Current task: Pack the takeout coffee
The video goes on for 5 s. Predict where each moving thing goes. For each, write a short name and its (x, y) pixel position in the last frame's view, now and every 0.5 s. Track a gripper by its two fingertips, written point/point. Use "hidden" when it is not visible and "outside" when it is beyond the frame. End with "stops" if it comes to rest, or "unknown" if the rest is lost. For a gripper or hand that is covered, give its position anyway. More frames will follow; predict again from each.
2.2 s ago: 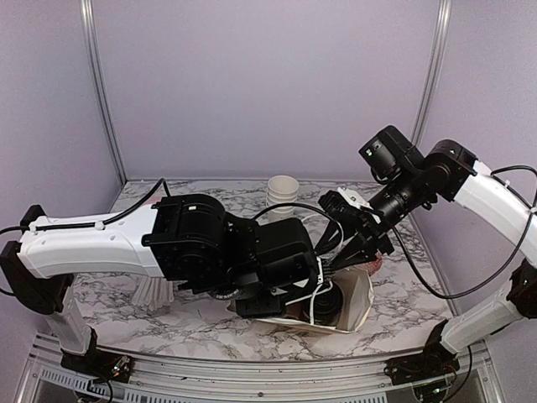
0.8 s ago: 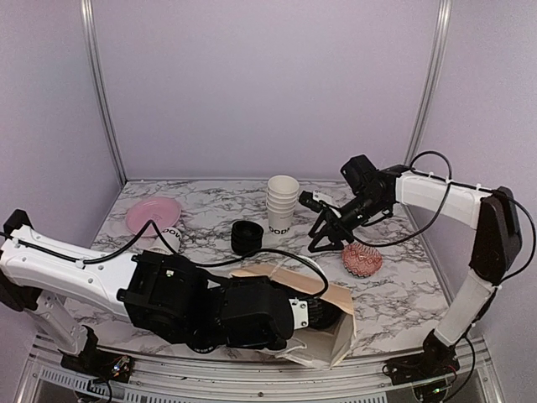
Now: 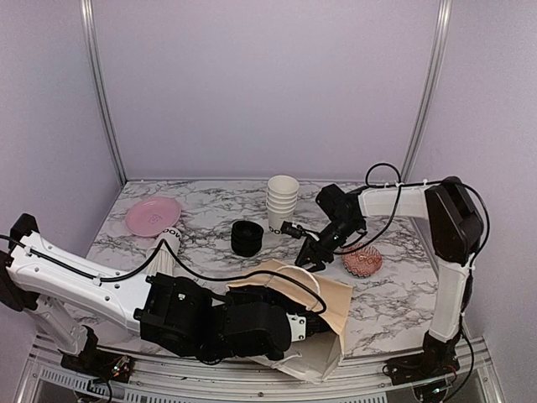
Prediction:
brown paper bag: (289, 320) (288, 325) (288, 327) (289, 323) (291, 319) (294, 312) (311, 303) (316, 301) (319, 301) (282, 306) (280, 295)
coffee cup with black lid: hidden hidden hidden hidden hidden (321, 325) (329, 314) (330, 317) (331, 317) hidden hidden
coffee cup with black lid: hidden hidden hidden hidden hidden (277, 319) (290, 307) (290, 311) (291, 312) (253, 317) hidden
robot's left gripper: (269, 293)/(270, 326) (270, 291)/(270, 323) (270, 296)/(268, 327) (268, 296)/(266, 326) (271, 298)/(269, 329) (278, 295)/(278, 326) (286, 292)/(290, 319) (283, 297)/(292, 323) (286, 297)/(297, 325) (282, 272)/(297, 312) (281, 233)/(300, 274)
robot's right gripper: (296, 274)/(297, 265) (295, 280)/(295, 272) (294, 284)/(294, 277) (293, 291)/(291, 284) (296, 280)/(295, 270) (324, 233)/(323, 219) (344, 228)/(343, 215) (350, 233)/(348, 220) (353, 234)/(351, 220) (354, 226)/(354, 211) (356, 219)/(356, 204)

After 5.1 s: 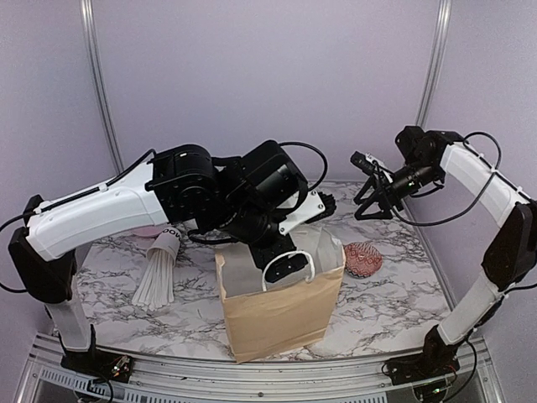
brown paper bag: (279, 294) (281, 296) (281, 294) (280, 288) (281, 279) (285, 276) stops
white paper cup holding straws: (165, 246) (165, 246) (165, 246) (165, 246) (165, 246) (165, 246) (165, 246) (166, 246) (167, 245) (170, 244) (185, 245)
white wrapped straw: (158, 273) (158, 273) (158, 273) (158, 273) (158, 273) (158, 273) (158, 273) (158, 273) (160, 273) (165, 273) (182, 271)
white wrapped straw: (158, 273) (158, 273) (158, 273) (158, 273) (158, 273) (158, 273) (158, 273) (158, 273) (160, 273) (165, 273) (182, 271)
robot's left gripper: (280, 224)/(300, 266) (232, 159)/(269, 196) (117, 183)/(147, 188) (127, 238)/(147, 244) (132, 240)/(145, 252) (142, 243)/(150, 255) (148, 243)/(154, 255) (149, 246)/(153, 254) (152, 247)/(154, 249) (154, 248)/(154, 248) (170, 248)/(170, 249)
robot's right gripper: (357, 217)/(356, 202) (338, 218)/(329, 196) (308, 232)/(302, 211) (303, 227)/(303, 227) (317, 218)/(317, 218) (322, 221)/(321, 207) (333, 219)/(332, 203) (341, 224)/(339, 207) (346, 227)/(345, 209) stops

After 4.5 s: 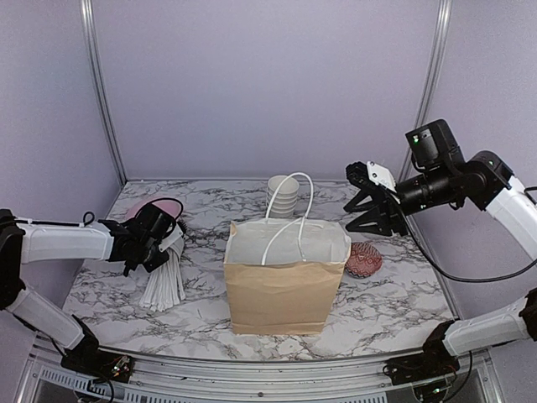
white paper cup holding straws: (170, 244) (185, 246) (183, 255) (171, 272) (177, 291) (182, 293) (184, 296) (185, 294) (184, 295) (185, 275) (186, 233)
white wrapped straw: (165, 273) (183, 271) (185, 270) (177, 275) (183, 278) (195, 273) (198, 278) (199, 276) (198, 272) (187, 245) (186, 207)
white wrapped straw: (165, 273) (183, 271) (185, 270) (175, 275) (181, 278) (191, 273) (195, 276) (195, 273) (194, 269) (179, 245) (178, 207)
robot's left gripper: (154, 248)/(154, 248) (171, 249)/(171, 249) (173, 254)/(173, 254) (152, 273)/(152, 273) (158, 295)/(158, 295) (154, 278)/(169, 272) (147, 264)/(164, 260) (154, 274)/(174, 274) (169, 280)/(175, 280) (162, 262)/(162, 262) (174, 223)/(174, 223)
robot's right gripper: (347, 227)/(346, 210) (347, 230)/(346, 213) (345, 232)/(345, 215) (343, 242)/(343, 225) (346, 243)/(345, 226) (347, 243)/(346, 226) (343, 242)/(342, 226) (338, 241)/(337, 225) (338, 241)/(337, 225) (351, 222)/(351, 193) (356, 230)/(361, 206)

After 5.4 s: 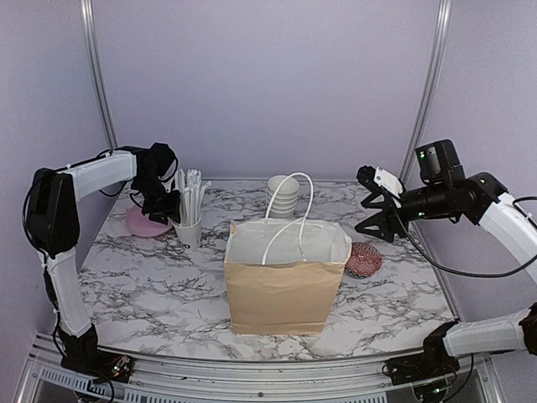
white wrapped straw: (189, 207) (189, 207) (189, 207) (189, 207) (176, 180) (190, 161) (259, 205) (294, 236) (273, 264) (264, 273) (264, 273)
robot's left gripper: (167, 223)/(178, 222) (151, 182)/(165, 180) (177, 183)/(187, 185) (180, 188)/(188, 189) (176, 167)/(176, 167) (136, 102)/(136, 102) (247, 170)/(247, 170) (289, 196)/(289, 196) (242, 175)/(258, 177) (160, 177)/(177, 178) (156, 186)/(170, 185)

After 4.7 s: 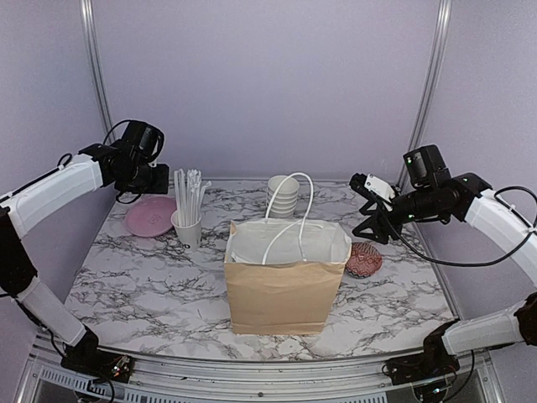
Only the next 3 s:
white wrapped straw: (180, 207) (180, 207) (179, 207) (165, 181) (177, 142) (275, 195) (295, 232)
robot's left gripper: (151, 185)/(167, 184) (165, 176)/(178, 175) (171, 175)/(175, 175) (142, 133)/(142, 133) (148, 90)/(148, 90) (259, 142)/(259, 142) (283, 185)/(294, 181)

